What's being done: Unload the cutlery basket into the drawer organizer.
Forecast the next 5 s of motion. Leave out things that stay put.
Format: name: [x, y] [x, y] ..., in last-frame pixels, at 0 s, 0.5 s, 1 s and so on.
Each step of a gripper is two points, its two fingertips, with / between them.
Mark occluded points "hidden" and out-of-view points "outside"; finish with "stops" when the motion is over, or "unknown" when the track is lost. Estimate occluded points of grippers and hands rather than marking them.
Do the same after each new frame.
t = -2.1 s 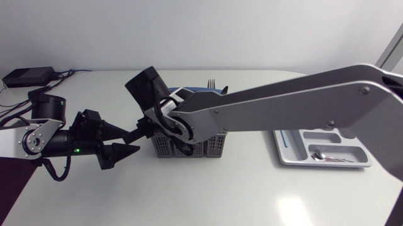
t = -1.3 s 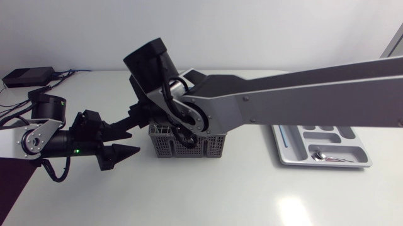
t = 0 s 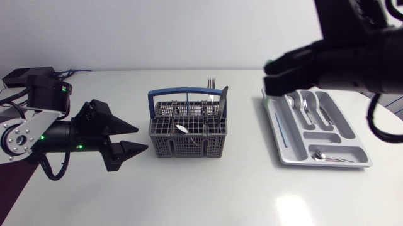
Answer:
pale green plastic spoon: [268, 84] [346, 139] [340, 149] [336, 156] [336, 157] hidden hidden hidden hidden hidden hidden
robot's left gripper: [139, 135]/[148, 153] [148, 133]/[158, 153] [146, 131]/[157, 151] [146, 131]/[157, 151] [146, 130]/[156, 150] [155, 118]/[163, 143] [167, 117]/[166, 146] [181, 116]/[176, 135] [185, 113]/[179, 131] [184, 122]/[178, 140] [184, 122]/[178, 140]
robot's right gripper: [265, 71]/[266, 71] [339, 132]/[339, 132] [336, 136]/[336, 136] [329, 144]/[331, 144] [324, 146]/[346, 139] [298, 149]/[323, 138] [255, 157]/[277, 142] [217, 162]/[237, 144] [209, 160]/[228, 142] stops

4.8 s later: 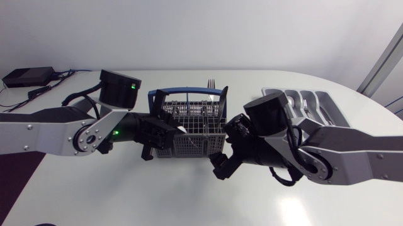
white plastic spoon: [188, 136] [187, 132] [184, 133] [184, 133] [184, 133] [185, 135] [186, 133] [186, 130] [181, 126] [179, 121] [171, 113]
robot's left gripper: [184, 122]/[179, 139] [181, 112]/[176, 132] [178, 111]/[172, 131] [175, 118]/[167, 136] [178, 121]/[168, 136] [184, 128]/[173, 141] [187, 122]/[177, 135] [187, 120]/[176, 133] [183, 113]/[171, 127] [180, 108]/[168, 122] [173, 97]/[161, 113]
robot's right gripper: [208, 159]/[227, 142] [208, 157]/[227, 140] [208, 159]/[227, 142] [209, 160]/[229, 143] [212, 162]/[231, 145] [213, 161]/[232, 145] [215, 157]/[234, 142] [215, 158]/[234, 143] [216, 159]/[234, 144] [217, 160]/[235, 144] [217, 158]/[237, 141]

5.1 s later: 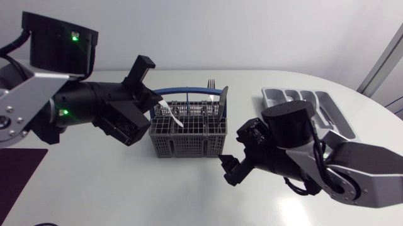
white plastic spoon: [169, 111] [189, 114] [212, 126] [221, 136] [225, 142] [227, 141] [228, 139] [261, 140] [294, 141] [336, 138] [332, 148]
robot's left gripper: [169, 95]/[156, 112] [166, 89]/[165, 116] [187, 115]/[196, 134] [197, 130]/[208, 147] [199, 131]/[211, 148] [201, 130]/[213, 147] [207, 137]/[210, 141] [202, 105]/[220, 123] [194, 106]/[210, 130] [194, 111]/[208, 139] [199, 113]/[213, 143]
robot's right gripper: [218, 158]/[238, 140] [226, 146]/[250, 121] [221, 153]/[244, 122] [220, 158]/[235, 130] [219, 147]/[227, 130] [222, 140]/[225, 135] [223, 138]/[224, 135] [241, 142]/[242, 141] [291, 144]/[292, 143] [321, 139]/[321, 138] [327, 151]/[327, 151]

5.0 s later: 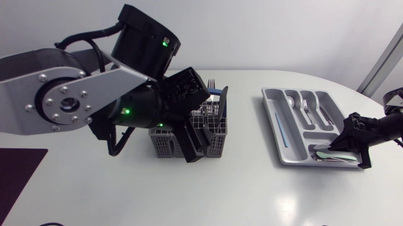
metal table knife: [220, 114] [220, 114] [220, 114] [220, 114] [220, 114] [220, 114] [220, 114] [220, 114] [218, 115] [222, 109] [226, 102]
robot's left gripper: [199, 113]/[213, 143] [203, 108]/[218, 139] [203, 114]/[217, 145] [197, 109]/[213, 137] [178, 115]/[195, 141] [173, 117]/[190, 142] [173, 115]/[190, 140] [174, 115]/[191, 140] [174, 117]/[190, 142] [174, 117]/[190, 142] [177, 120]/[193, 146]
robot's right gripper: [327, 151]/[327, 151] [327, 157]/[327, 155] [332, 151]/[331, 138] [300, 145]/[303, 129] [236, 129]/[244, 116] [219, 130]/[227, 122] [215, 125]/[222, 119] [214, 123]/[218, 119] [214, 120]/[215, 119] [217, 109]/[217, 108] [221, 100]/[221, 100]

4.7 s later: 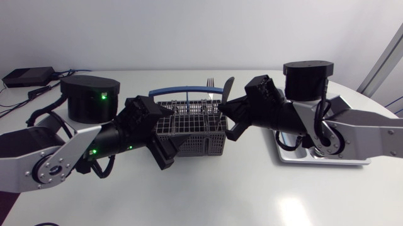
metal table knife: [224, 105] [228, 99] [232, 93] [277, 73] [346, 79] [364, 95] [359, 101] [342, 105] [332, 109] [326, 113] [326, 113]
robot's left gripper: [174, 117]/[191, 142] [181, 129]/[195, 155] [189, 132]/[202, 157] [188, 132]/[201, 157] [180, 125]/[195, 151] [176, 125]/[191, 151] [174, 127]/[190, 154] [173, 126]/[188, 154] [166, 130]/[181, 158] [147, 125]/[164, 155] [132, 130]/[150, 154]
robot's right gripper: [218, 107]/[219, 107] [222, 99]/[223, 98] [225, 97]/[225, 97] [272, 70]/[272, 69] [352, 81]/[352, 81] [358, 95]/[359, 95] [355, 102]/[356, 102] [336, 105]/[337, 105] [330, 113]/[331, 113] [326, 108]/[339, 106] [263, 85]/[278, 80]

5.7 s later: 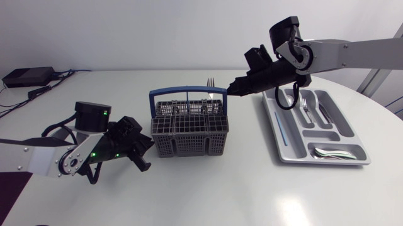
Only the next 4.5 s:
grey cutlery basket with blue handle: [190, 124] [192, 129] [195, 133] [195, 134] stops
metal fork: [210, 102] [220, 111] [228, 124] [229, 126] [229, 126] [228, 136] stops
thin blue stick: [188, 107] [194, 110] [202, 115] [203, 116] [203, 116] [208, 119] stops
robot's left gripper: [152, 144]/[155, 147] [153, 133]/[155, 136] [153, 115]/[156, 117] [140, 109]/[143, 111] [148, 124]/[151, 127] [163, 129]/[165, 131] [156, 119]/[159, 121] [155, 115]/[159, 121] [165, 122]/[169, 128] [176, 146]/[179, 153]
robot's right gripper: [225, 94]/[225, 94] [224, 109]/[224, 109] [220, 130]/[220, 130] [249, 118]/[256, 115] [241, 127]/[247, 124] [229, 140]/[235, 137] [241, 140]/[249, 136] [234, 139]/[245, 131] [230, 131]/[238, 125] [234, 127]/[235, 127]

